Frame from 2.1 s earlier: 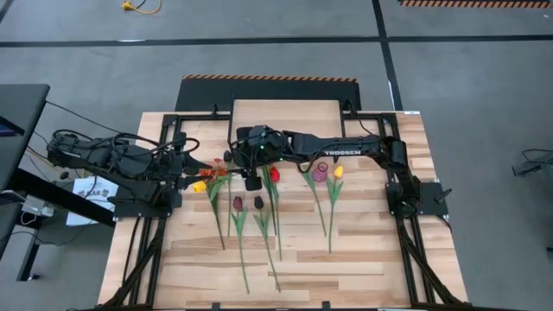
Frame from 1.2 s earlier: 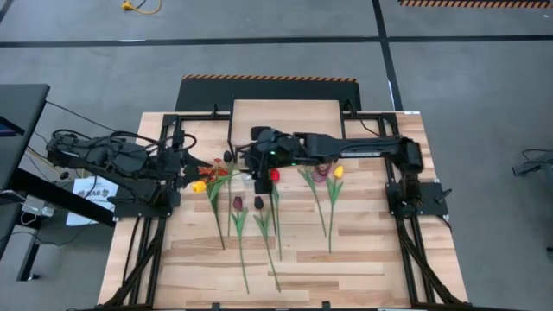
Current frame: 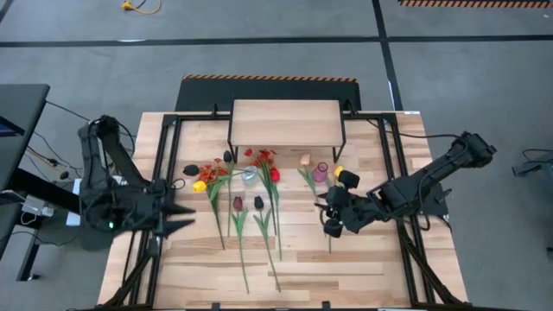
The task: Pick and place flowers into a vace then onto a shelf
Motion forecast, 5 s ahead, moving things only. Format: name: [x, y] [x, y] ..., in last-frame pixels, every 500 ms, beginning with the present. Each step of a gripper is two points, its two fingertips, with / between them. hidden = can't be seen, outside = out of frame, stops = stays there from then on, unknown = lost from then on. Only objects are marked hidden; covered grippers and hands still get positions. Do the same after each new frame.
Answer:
robot's left gripper: [196, 215]/[196, 222] [200, 239]/[200, 247] [200, 241]/[200, 249] [206, 262]/[205, 270] [223, 266]/[223, 274] [232, 259]/[233, 265] [234, 246]/[237, 251] [232, 241]/[235, 245] [234, 244]/[238, 248] [239, 247]/[242, 250] [237, 248]/[241, 251]
robot's right gripper: [315, 203]/[317, 197] [313, 202]/[316, 197] [301, 212]/[303, 206] [295, 215]/[297, 209] [296, 208]/[299, 202] [298, 183]/[301, 178] [299, 171]/[303, 165] [299, 159]/[303, 153] [300, 151]/[304, 145] [300, 144]/[305, 139] [298, 153]/[302, 147]

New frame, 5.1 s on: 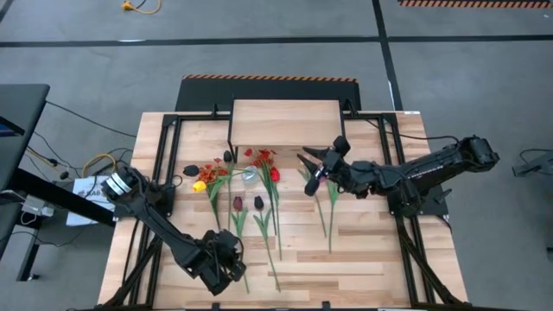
robot's left gripper: [237, 250]/[240, 254] [239, 253]/[243, 257] [241, 255]/[245, 259] [241, 255]/[246, 259] [239, 256]/[244, 260] [239, 258]/[241, 260] [238, 266]/[239, 267] [237, 268]/[238, 268] stops

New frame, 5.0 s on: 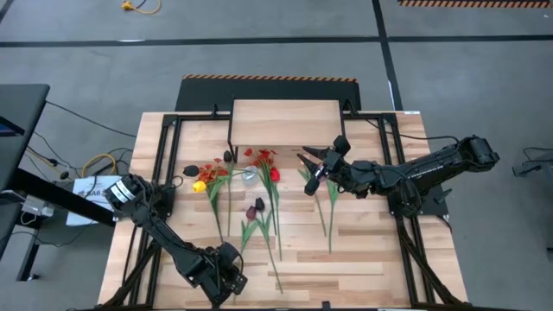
maroon tulip: [245, 242] [245, 242] [245, 242] [244, 242] [244, 242] [246, 241] [249, 241] [253, 241] [261, 242] stops
robot's left gripper: [236, 269]/[239, 272] [236, 268]/[240, 271] [235, 269]/[238, 271] [235, 268]/[237, 270] [235, 267]/[236, 268] [235, 269]/[235, 269] [236, 269]/[236, 269] [238, 264]/[238, 264] [246, 260]/[246, 260] stops
robot's right gripper: [298, 154]/[302, 148] [298, 154]/[302, 148] [298, 154]/[302, 148] [298, 154]/[302, 148] [298, 153]/[302, 148] [298, 153]/[302, 148] [292, 165]/[295, 158] [291, 183]/[291, 176] [308, 201]/[305, 192] [302, 254]/[298, 245] [270, 255]/[267, 247]

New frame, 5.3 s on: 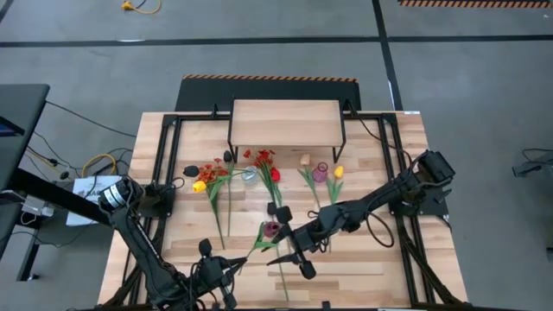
maroon tulip: [258, 244] [260, 242] [261, 240] [263, 242] [275, 228] [284, 217] [281, 187] [278, 139] [264, 149] stops
robot's left gripper: [247, 258]/[247, 258] [247, 258]/[247, 258] [248, 256]/[248, 256] [248, 257]/[248, 258] [248, 267]/[248, 268] [254, 276]/[253, 277] [192, 246]/[192, 247] [179, 242]/[178, 243] stops
robot's right gripper: [266, 263]/[261, 252] [259, 255]/[253, 239] [256, 253]/[252, 239] [255, 246]/[254, 245] [269, 225]/[268, 225] [279, 211]/[279, 211] [271, 189]/[271, 189] [270, 138]/[270, 138] [259, 145]/[259, 145] stops

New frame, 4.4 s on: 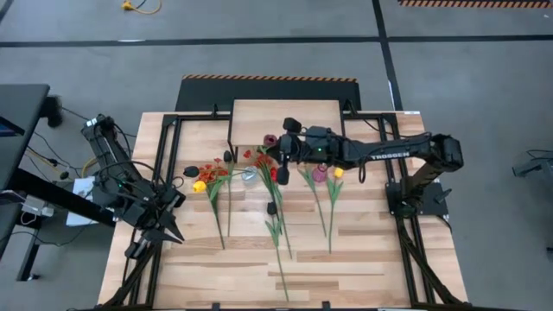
maroon tulip: [263, 152] [263, 151] [262, 154] [260, 155] [260, 155] [260, 156] [261, 157] [261, 158] [261, 159] [261, 159] [257, 162]
robot's right gripper: [258, 148]/[258, 148] [258, 148]/[258, 148] [257, 150]/[257, 150] [256, 152]/[256, 152] [256, 152]/[256, 151] [256, 153]/[256, 151] [256, 156]/[257, 152] [257, 157]/[258, 154] [257, 159]/[258, 155] [257, 159]/[258, 156] [247, 163]/[247, 159]

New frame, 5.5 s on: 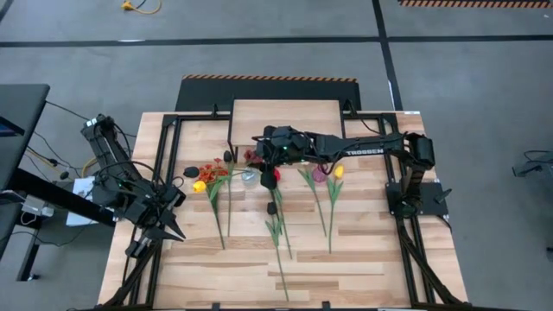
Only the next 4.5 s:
maroon tulip: [252, 164] [250, 170] [248, 176] [246, 180] stops
robot's left gripper: [184, 239]/[183, 241] [184, 239]/[183, 240] [184, 239]/[183, 240] [183, 239]/[182, 240] [182, 238]/[181, 240] [171, 242]/[169, 244] [167, 245]/[166, 246] stops
robot's right gripper: [248, 165]/[248, 157] [254, 169]/[255, 157] [261, 168]/[262, 156] [264, 161]/[266, 149] [283, 172]/[285, 163] [292, 196]/[295, 188] [270, 217]/[274, 211] [268, 221]/[273, 216] stops

